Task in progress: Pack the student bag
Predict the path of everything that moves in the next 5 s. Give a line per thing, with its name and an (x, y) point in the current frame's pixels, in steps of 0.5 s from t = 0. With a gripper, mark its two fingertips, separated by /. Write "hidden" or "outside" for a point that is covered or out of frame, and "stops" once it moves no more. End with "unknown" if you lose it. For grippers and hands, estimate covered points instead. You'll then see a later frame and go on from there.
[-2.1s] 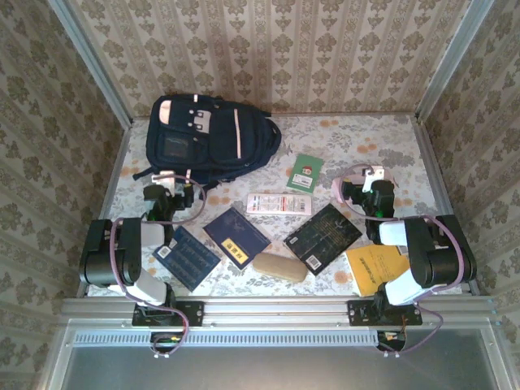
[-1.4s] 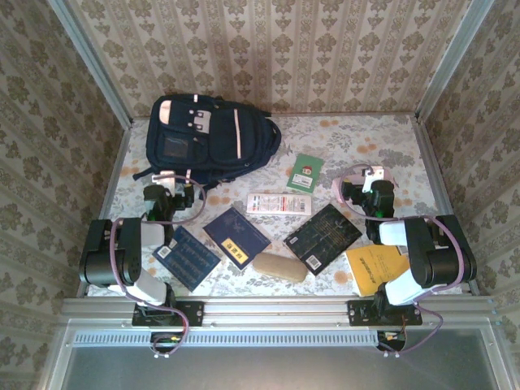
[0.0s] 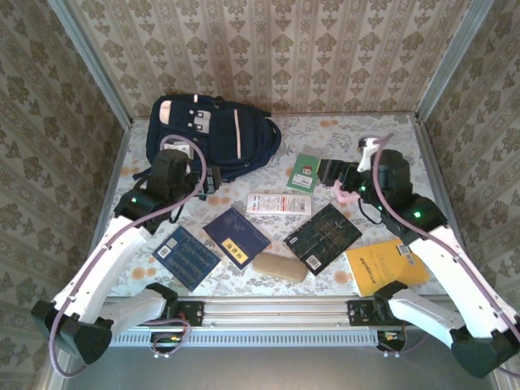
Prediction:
navy backpack: (211, 141) (211, 141) (211, 141) (211, 141) (213, 141) (216, 140) (222, 140) (223, 143) (224, 144) (226, 146) (229, 148)
robot's left gripper: (179, 174)/(212, 172) (184, 184)/(209, 174) (223, 133)/(239, 128) (238, 135)/(248, 130) (246, 133)/(246, 133) (235, 114)/(235, 114) (236, 119)/(236, 119) (237, 116)/(237, 116) (239, 115)/(239, 115) (243, 121)/(243, 120) (247, 123)/(247, 123)
robot's right gripper: (324, 162)/(353, 164) (291, 188)/(313, 189) (298, 184)/(319, 187) (300, 187)/(320, 190) (301, 189)/(317, 192) (284, 193)/(298, 192) (247, 204)/(256, 194) (231, 202)/(239, 190) (227, 189)/(236, 181) (234, 203)/(243, 195) (233, 197)/(241, 190)

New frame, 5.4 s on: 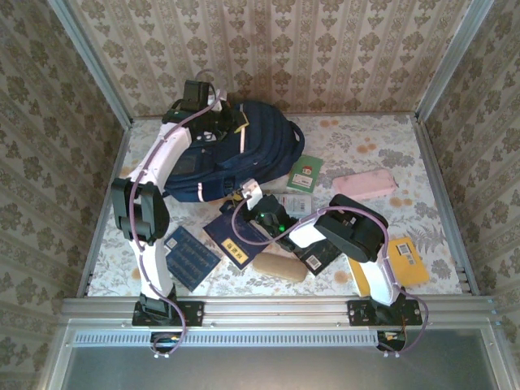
navy backpack: (231, 150) (232, 152) (231, 154) (226, 158) (223, 157) (222, 155) (222, 155) (222, 154) (220, 155) stops
robot's left gripper: (247, 123)/(247, 123) (247, 124)/(247, 123) (242, 126)/(247, 122) (206, 168)/(218, 153) (200, 198)/(207, 179) (199, 185)/(201, 174) (197, 175)/(197, 175) (196, 175)/(196, 174) (193, 175)/(193, 174) stops
robot's right gripper: (236, 194)/(240, 191) (243, 192)/(243, 192) (253, 190)/(253, 190) (243, 193)/(243, 193) (235, 196)/(236, 196) (233, 197)/(234, 197) (238, 197)/(238, 197) (243, 196)/(243, 196) (252, 197)/(252, 197) (253, 198)/(258, 198) (238, 200)/(247, 198)

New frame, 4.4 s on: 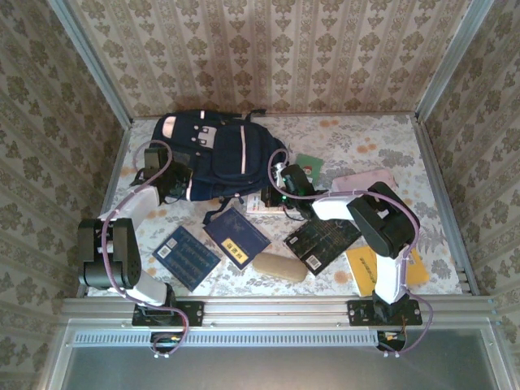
navy backpack: (217, 155) (216, 155) (216, 155) (216, 155) (213, 154) (211, 153) (223, 144) (238, 155) stops
robot's left gripper: (189, 175)/(189, 174) (189, 174)/(189, 174) (189, 174)/(189, 173) (189, 174)/(189, 173) (185, 171)/(185, 171) (181, 168)/(181, 167) (192, 146)/(193, 144) (189, 178)/(197, 163) (210, 189)/(216, 173) (218, 184)/(224, 172) (221, 182)/(226, 171)
robot's right gripper: (261, 194)/(261, 194) (237, 199)/(246, 196) (237, 203)/(245, 201) (238, 200)/(239, 200) (252, 195)/(252, 195) (272, 181)/(272, 181) (281, 173)/(281, 173) (259, 206)/(259, 206) (249, 208)/(250, 207) stops

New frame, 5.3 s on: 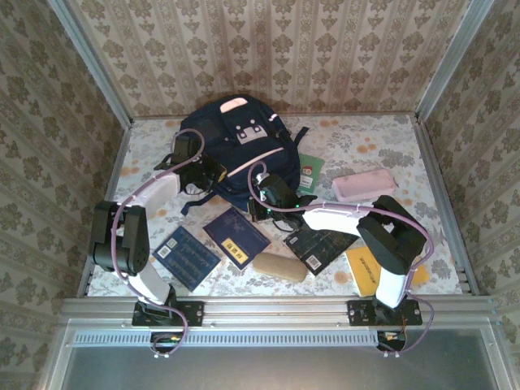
navy backpack: (240, 151) (230, 149) (227, 149) (222, 155) (213, 163) (213, 163) (213, 162) (214, 161) (213, 159) stops
robot's left gripper: (224, 173)/(224, 173) (211, 166)/(211, 166) (202, 156)/(202, 156) (195, 161)/(205, 150) (208, 199)/(217, 184) (215, 214)/(223, 198) (220, 216)/(225, 202) (224, 205)/(224, 205) (212, 196)/(212, 195) (204, 180)/(204, 180) (197, 168)/(197, 168)
robot's right gripper: (251, 206)/(251, 206) (262, 199)/(262, 199) (274, 179)/(275, 179) (254, 194)/(254, 194) (237, 208)/(237, 207) (236, 209)/(236, 209) (235, 212)/(235, 212) (238, 210)/(238, 210) (246, 201)/(247, 200) (263, 183)/(263, 183) (269, 166)/(270, 166)

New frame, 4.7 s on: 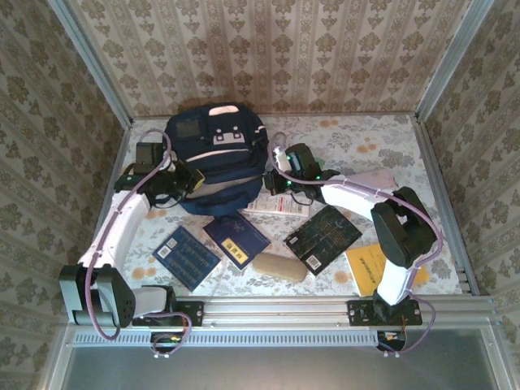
navy backpack: (216, 158) (217, 157) (216, 158) (216, 160) (216, 159) (218, 155) (220, 154) (221, 154) (217, 154) (210, 154) (203, 154)
robot's left gripper: (201, 179)/(201, 179) (197, 168)/(197, 168) (199, 161)/(199, 161) (201, 158)/(201, 158) (212, 158)/(212, 157) (224, 168)/(232, 161) (218, 152)/(234, 152) (239, 154)/(252, 159) (243, 156)/(243, 157) (214, 132)/(214, 132) (202, 118)/(202, 118)
robot's right gripper: (266, 180)/(266, 180) (271, 162)/(271, 162) (269, 147)/(272, 147) (277, 137)/(284, 140) (259, 173)/(263, 174) (246, 167)/(253, 171) (249, 154)/(255, 159) (250, 155)/(255, 160) (252, 157)/(257, 162) (266, 152)/(277, 156) (279, 163)/(294, 166)

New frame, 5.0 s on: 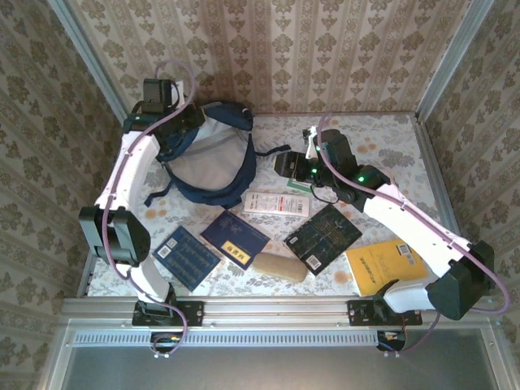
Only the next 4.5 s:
navy backpack: (203, 154) (210, 153) (209, 148) (197, 159) (194, 165) (193, 166) (194, 166) (197, 166) (199, 166) (201, 166)
tan glasses case: (279, 267) (279, 267) (279, 267) (279, 267) (279, 267) (279, 267) (280, 261) (281, 227) (283, 193) (284, 167)
robot's left gripper: (201, 116)/(201, 116) (212, 110)/(212, 110) (208, 114)/(208, 114) (195, 113)/(196, 113) (197, 116)/(197, 116) (200, 119)/(200, 118) (202, 119)/(203, 119) (205, 120)/(205, 120) (211, 123)/(211, 123) (218, 122)/(218, 122)
robot's right gripper: (276, 163)/(292, 165) (248, 184)/(263, 184) (262, 176)/(277, 179) (263, 160)/(278, 163) (277, 178)/(296, 175) (276, 271)/(284, 247) (279, 276)/(285, 253) (280, 274)/(283, 258) (275, 240)/(284, 225) (274, 156)/(289, 157)

